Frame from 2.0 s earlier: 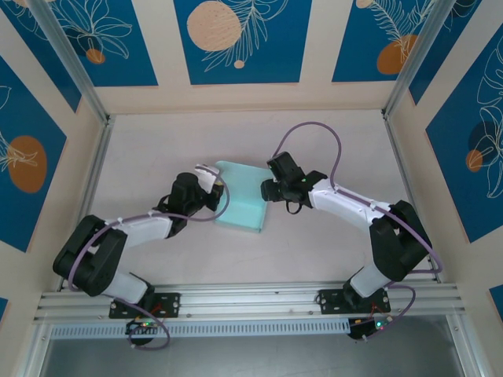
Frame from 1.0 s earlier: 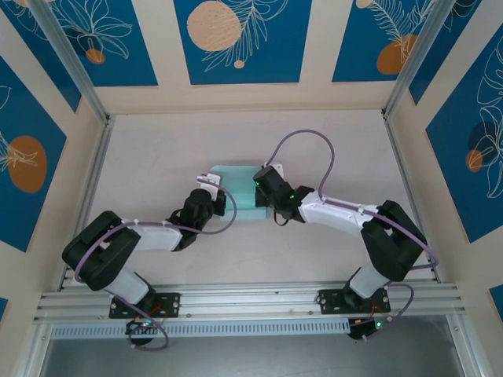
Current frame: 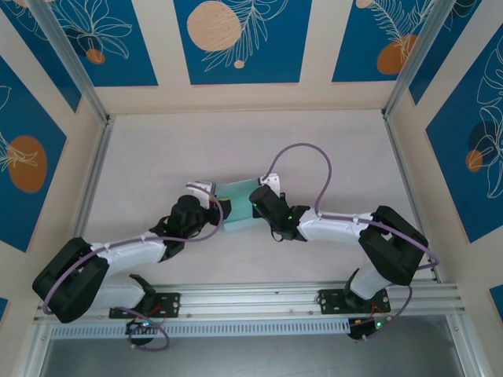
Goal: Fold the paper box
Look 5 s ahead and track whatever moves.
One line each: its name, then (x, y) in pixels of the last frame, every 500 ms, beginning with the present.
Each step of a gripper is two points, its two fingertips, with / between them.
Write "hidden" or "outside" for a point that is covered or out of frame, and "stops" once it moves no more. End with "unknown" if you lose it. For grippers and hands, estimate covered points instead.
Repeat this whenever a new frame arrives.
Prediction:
light blue paper box: (241, 204) (240, 207) (238, 210) (236, 209) (234, 208) (230, 211) (229, 211) (229, 211) (229, 212) (229, 212) (229, 218)
robot's left gripper: (218, 197)/(230, 200) (219, 202)/(227, 202) (214, 204)/(222, 203) (212, 200)/(227, 199) (204, 206)/(222, 202) (207, 202)/(224, 200) (205, 203)/(223, 204) (167, 166)/(196, 164) (188, 191)/(209, 177) (195, 201)/(212, 188) (205, 206)/(220, 194)
robot's right gripper: (262, 196)/(263, 196) (262, 197)/(262, 197) (258, 198)/(259, 198) (259, 200)/(260, 200) (258, 203)/(258, 203) (254, 203)/(258, 202) (249, 211)/(262, 207) (258, 177)/(280, 176) (251, 174)/(273, 182) (238, 187)/(259, 195) (236, 196)/(255, 204)

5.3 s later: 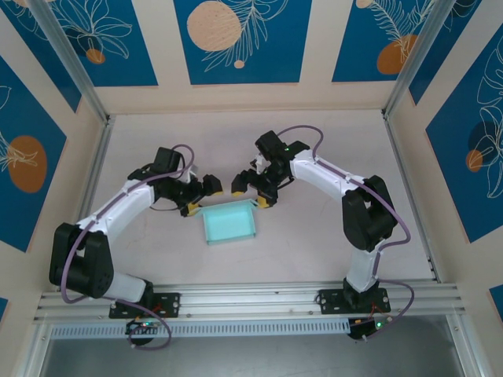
robot's left gripper: (203, 208)/(223, 193) (197, 210)/(218, 197) (199, 219)/(221, 206) (205, 220)/(226, 204) (208, 223)/(227, 204) (209, 223)/(228, 204) (212, 223)/(230, 203) (214, 218)/(228, 197) (212, 217)/(227, 199) (211, 210)/(226, 201) (209, 215)/(221, 209)
robot's right gripper: (234, 196)/(253, 205) (233, 197)/(256, 207) (231, 198)/(253, 209) (227, 197)/(249, 210) (228, 197)/(249, 209) (228, 197)/(249, 208) (229, 196)/(250, 207) (228, 196)/(249, 207) (229, 199)/(249, 208) (234, 206)/(253, 213) (237, 207)/(256, 213)

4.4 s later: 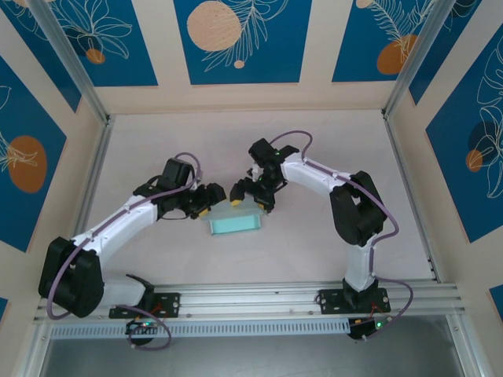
light blue paper box: (234, 217) (231, 225) (230, 227) (231, 230) (231, 233) (233, 233) (231, 226) (236, 215) (237, 212) stops
robot's left gripper: (211, 209)/(226, 199) (209, 213)/(222, 207) (206, 216)/(219, 211) (201, 213)/(216, 208) (201, 213)/(217, 207) (199, 216)/(217, 209) (200, 229)/(212, 225) (215, 213)/(223, 210) (204, 201)/(223, 194) (166, 203)/(186, 186) (165, 208)/(183, 190)
robot's right gripper: (233, 205)/(253, 212) (236, 208)/(255, 214) (239, 205)/(260, 210) (237, 212)/(262, 213) (243, 227)/(269, 225) (243, 235)/(267, 233) (239, 228)/(261, 228) (246, 215)/(269, 215) (243, 212)/(268, 200) (235, 239)/(248, 213) (238, 234)/(242, 220)

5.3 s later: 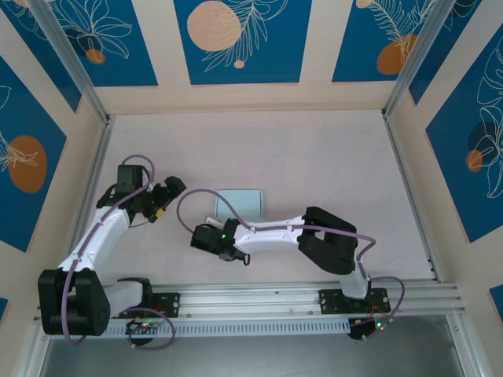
light blue paper box: (239, 208) (238, 205) (236, 202) (229, 200) (229, 197) (229, 197) (229, 197) (229, 197) (230, 198) (235, 197) (239, 194)
robot's left gripper: (165, 208)/(183, 189) (164, 207)/(181, 188) (165, 206)/(182, 188) (172, 206)/(187, 188) (178, 194)/(189, 178) (180, 155)/(193, 148) (191, 151)/(198, 163) (206, 170)/(209, 182) (207, 170)/(210, 181) (213, 178)/(213, 181) (215, 183)/(215, 183)
robot's right gripper: (238, 228)/(239, 224) (230, 216)/(230, 216) (242, 196)/(243, 196) (231, 186)/(231, 186) (230, 186)/(233, 182) (221, 181)/(233, 167) (245, 181)/(263, 176) (246, 199)/(264, 197) (245, 197)/(262, 196) (244, 199)/(260, 198) (252, 191)/(267, 189)

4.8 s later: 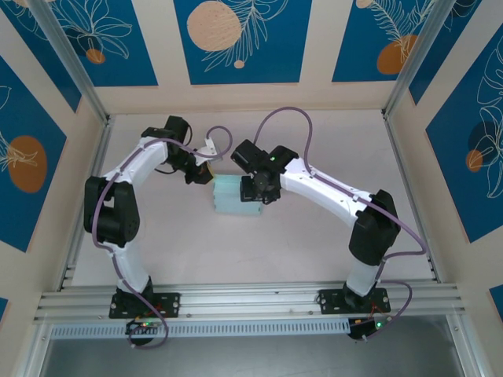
robot's left gripper: (214, 179)/(214, 180) (216, 181)/(216, 181) (217, 181)/(217, 181) (217, 182)/(217, 182) (217, 183)/(217, 183) (216, 183)/(216, 183) (216, 181)/(216, 181) (215, 178)/(217, 181) (208, 172)/(216, 181) (202, 179)/(208, 186) (207, 180)/(211, 184)
robot's right gripper: (248, 196)/(263, 196) (256, 180)/(270, 176) (260, 184)/(273, 180) (264, 185)/(273, 182) (263, 186)/(268, 185) (265, 185)/(266, 185) (263, 186)/(264, 186) stops

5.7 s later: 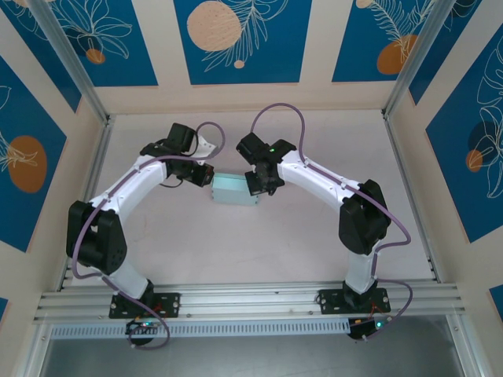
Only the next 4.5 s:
robot's right gripper: (261, 188)/(261, 188) (259, 189)/(260, 188) (259, 188)/(259, 188) (258, 189)/(259, 188) (257, 190)/(258, 190) (254, 195)/(261, 192) (239, 181)/(260, 175) (239, 169)/(261, 169) (238, 179)/(259, 179) (239, 179)/(258, 180)

